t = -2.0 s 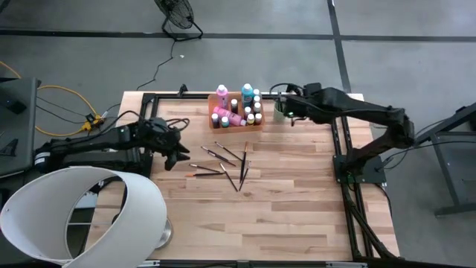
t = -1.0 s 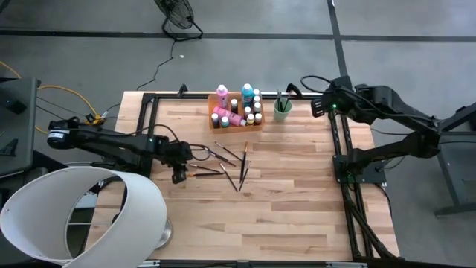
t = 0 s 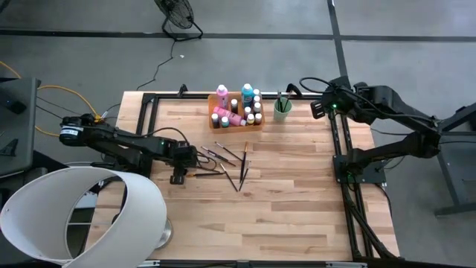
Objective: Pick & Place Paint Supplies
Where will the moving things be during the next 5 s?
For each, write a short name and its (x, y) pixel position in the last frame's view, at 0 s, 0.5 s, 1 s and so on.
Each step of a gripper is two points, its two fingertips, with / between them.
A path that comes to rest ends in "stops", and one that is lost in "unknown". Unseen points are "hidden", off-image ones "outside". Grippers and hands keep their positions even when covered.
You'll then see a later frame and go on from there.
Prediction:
thin black paintbrush with pale tip: (206, 168) (206, 168) (206, 168) (206, 168) (207, 167) (212, 160) (223, 149) (228, 144) stops
robot's left gripper: (190, 162)/(189, 169) (191, 160)/(189, 167) (186, 164)/(185, 169) (186, 166)/(185, 168) (188, 166)/(188, 166) (197, 159)/(197, 159) (210, 149)/(210, 149) (211, 148)/(211, 148) (211, 148)/(211, 148) (213, 151)/(213, 151) (216, 152)/(216, 152)
robot's right gripper: (323, 97)/(331, 94) (323, 98)/(330, 95) (323, 98)/(330, 95) (323, 98)/(330, 95) (323, 98)/(330, 95) (314, 105)/(320, 101) (278, 127)/(279, 119) (248, 149)/(246, 136) (227, 150)/(224, 138) (223, 151)/(220, 141) (224, 145)/(222, 138)

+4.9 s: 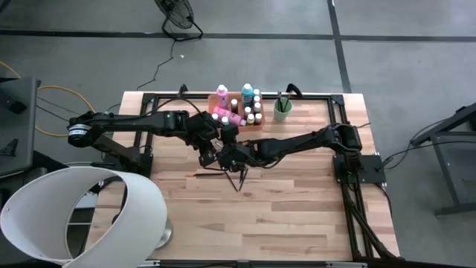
thin black paintbrush with pale tip: (230, 141) (230, 141) (237, 136) (251, 123) (273, 106) (281, 94) (281, 99) (281, 102) stops
robot's left gripper: (216, 152)/(216, 152) (215, 152)/(215, 152) (214, 140)/(215, 145) (211, 131)/(213, 137) stops
robot's right gripper: (223, 147)/(221, 139) (222, 145)/(222, 144) (230, 144)/(230, 144) (248, 121)/(248, 121) (271, 96)/(271, 96) (277, 83)/(277, 83) (274, 80)/(275, 80) (274, 81)/(274, 81) (274, 81)/(275, 80) (273, 77)/(274, 77) (274, 115)/(275, 115)

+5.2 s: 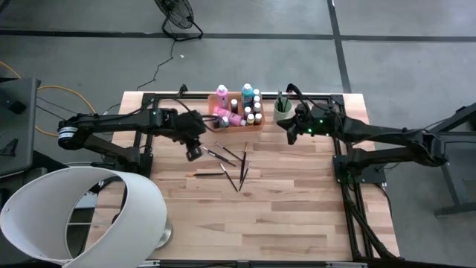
black paintbrush with orange tip: (205, 175) (205, 175) (205, 175) (205, 175) (205, 175) (205, 175) (205, 175) (210, 172) (215, 169) stops
robot's left gripper: (200, 137)/(202, 143) (191, 161)/(192, 167) (184, 171)/(185, 177) (183, 171)/(184, 177) (185, 172)/(185, 178) (184, 176)/(184, 178) (184, 180)/(184, 180) (197, 176)/(197, 176) (207, 167)/(207, 167) stops
robot's right gripper: (277, 123)/(277, 122) (276, 125)/(276, 125) (276, 125)/(276, 125) (276, 126)/(276, 126) (276, 127)/(276, 127) (276, 127)/(276, 127) (276, 127)/(276, 127) (276, 127)/(276, 127) (271, 131)/(272, 128) (259, 154)/(259, 143) (229, 171)/(229, 160)

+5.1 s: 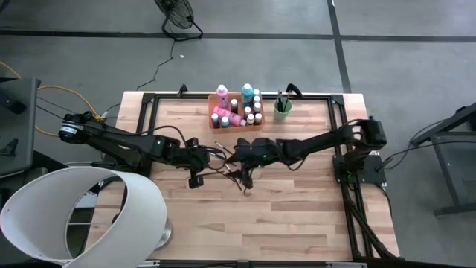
black paintbrush with orange tip: (216, 168) (216, 168) (216, 168) (217, 168) (218, 167) (228, 158) (263, 123) (280, 103) (283, 97) (284, 100) (285, 104)
robot's left gripper: (208, 166)/(208, 166) (209, 166)/(209, 166) (210, 166)/(210, 166) (212, 166)/(212, 166) (212, 166)/(212, 166) (210, 155)/(211, 163) (206, 149)/(208, 158) (206, 146)/(208, 155) (205, 144)/(208, 152) (202, 143)/(206, 151) (193, 150)/(197, 157)
robot's right gripper: (225, 174)/(224, 163) (215, 176)/(217, 166) (214, 174)/(216, 165) (215, 172)/(216, 167) (215, 172)/(215, 171) (224, 157)/(224, 157) (256, 111)/(256, 111) (280, 88)/(280, 88) (283, 83)/(284, 82) (280, 86)/(283, 85) (274, 88)/(281, 85)

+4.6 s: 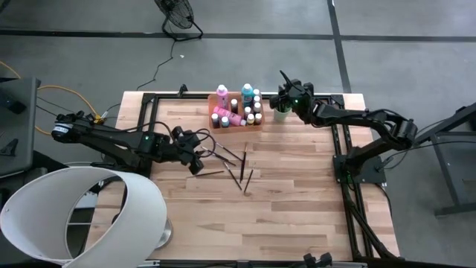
thin black paintbrush: (207, 174) (207, 174) (207, 174) (207, 174) (207, 174) (207, 174) (207, 174) (207, 173) (208, 173) (212, 172) (219, 168)
robot's left gripper: (200, 144)/(205, 151) (190, 154)/(195, 161) (187, 171)/(189, 178) (188, 173)/(189, 181) (183, 175)/(183, 182) (185, 175)/(186, 183) (187, 177)/(187, 183) (187, 179)/(187, 179) (188, 179)/(188, 179) (193, 176)/(193, 176) (202, 170)/(202, 170)
robot's right gripper: (279, 87)/(283, 85) (274, 87)/(281, 84) (269, 114)/(271, 108) (271, 128)/(270, 122) (271, 128)/(270, 122) (271, 129)/(270, 123) (271, 129)/(270, 123) (272, 131)/(271, 125) (272, 131)/(271, 125) (269, 137)/(268, 131) (264, 154)/(264, 146)

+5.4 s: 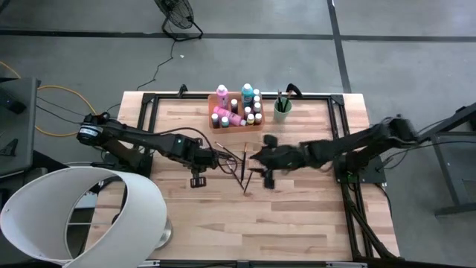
thin black paintbrush: (221, 165) (221, 165) (222, 165) (222, 165) (222, 165) (231, 156) (247, 138) (265, 118) (282, 98) (282, 102) (283, 103)
robot's left gripper: (204, 167)/(204, 167) (205, 167)/(205, 167) (208, 168)/(208, 168) (211, 170)/(211, 170) (213, 170)/(213, 170) (211, 158)/(212, 162) (213, 154)/(215, 160) (214, 152)/(216, 158) (215, 147)/(218, 153) stops
robot's right gripper: (250, 168)/(250, 159) (225, 175)/(225, 165) (218, 173)/(219, 164) (218, 171)/(219, 166) (219, 169)/(219, 168) (231, 161)/(231, 161) (253, 123)/(253, 123) (275, 91)/(275, 91) (278, 80)/(278, 80) (277, 80)/(278, 80) (276, 84)/(277, 83)

